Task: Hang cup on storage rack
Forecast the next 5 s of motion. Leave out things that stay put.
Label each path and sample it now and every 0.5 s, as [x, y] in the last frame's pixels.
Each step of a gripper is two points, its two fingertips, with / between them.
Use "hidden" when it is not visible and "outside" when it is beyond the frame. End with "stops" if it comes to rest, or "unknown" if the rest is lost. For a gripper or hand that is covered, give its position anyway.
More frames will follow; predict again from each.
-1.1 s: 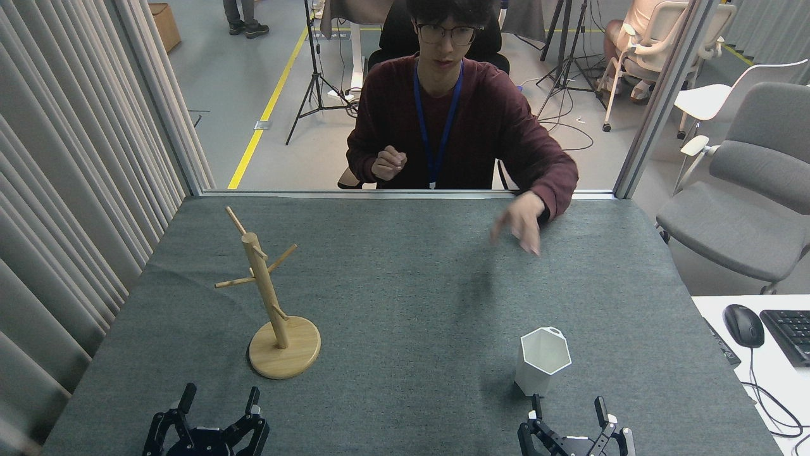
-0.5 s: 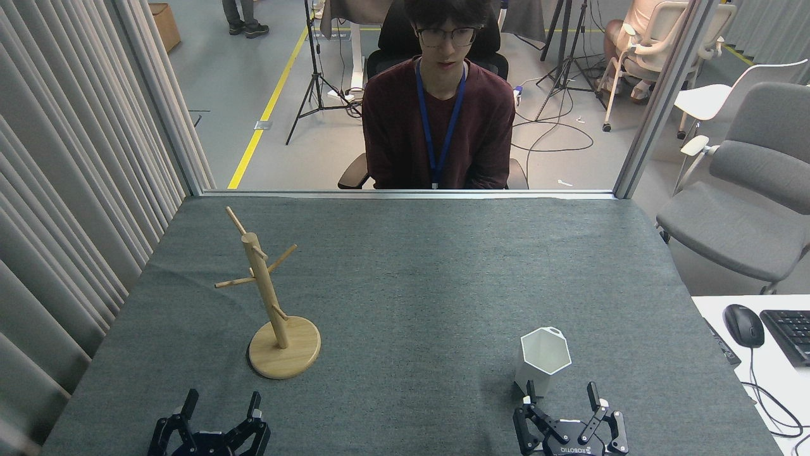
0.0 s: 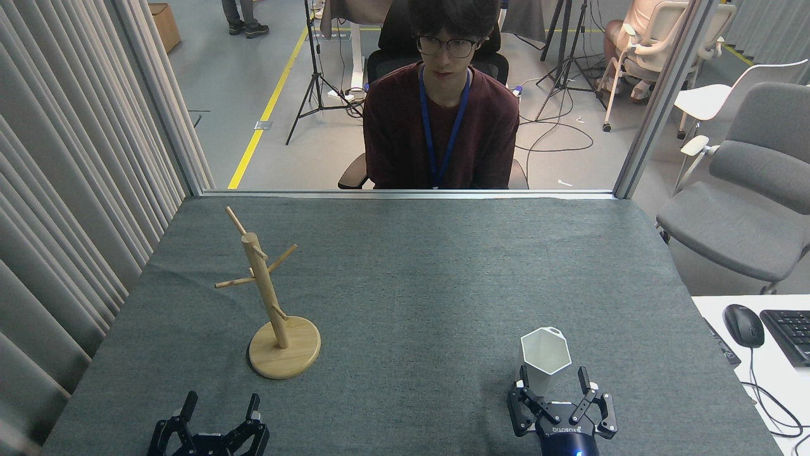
white hexagonal cup: [542, 361] [542, 361] [531, 345] [438, 337] [402, 352] [385, 364] [375, 372] [371, 373] [325, 351] [240, 307] [234, 304]
robot's left gripper: [198, 391]/[255, 392] [198, 391]/[255, 392] [229, 384]/[283, 390] [333, 375]/[383, 401] [353, 368]/[404, 398] [356, 366]/[406, 395] [370, 362]/[398, 378] [371, 362]/[398, 378] [307, 350]/[336, 360] [203, 286]/[237, 293] [216, 290]/[248, 299]
robot's right gripper: [577, 366]/[524, 367] [564, 355]/[522, 356] [553, 331]/[527, 332] [449, 333]/[421, 341] [413, 349]/[384, 360] [389, 363]/[360, 377] [387, 368]/[350, 386] [409, 347]/[346, 377] [529, 332]/[474, 332] [523, 340]/[469, 344] [523, 344]/[470, 348]

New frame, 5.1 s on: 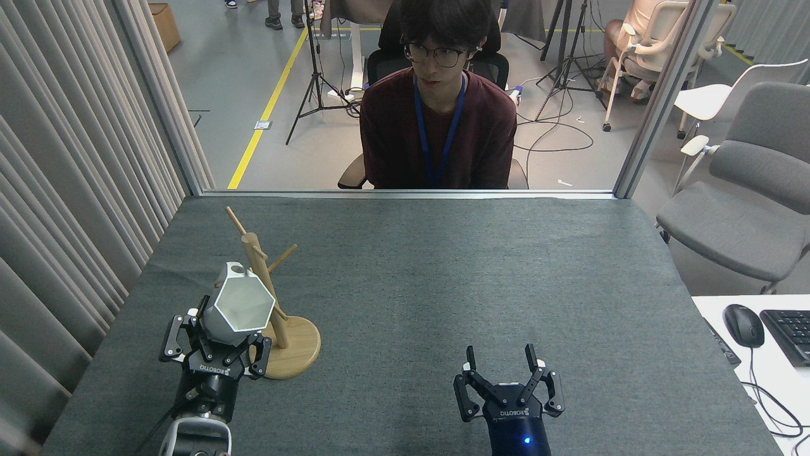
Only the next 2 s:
robot's left gripper: [216, 291]/[252, 301] [214, 308]/[268, 323] [199, 358]/[257, 363] [217, 357]/[275, 362] [246, 364]/[303, 373]
robot's right gripper: [523, 344]/[470, 348] [524, 344]/[470, 348] [535, 346]/[481, 350] [600, 379]/[543, 379] [618, 385]/[561, 384]

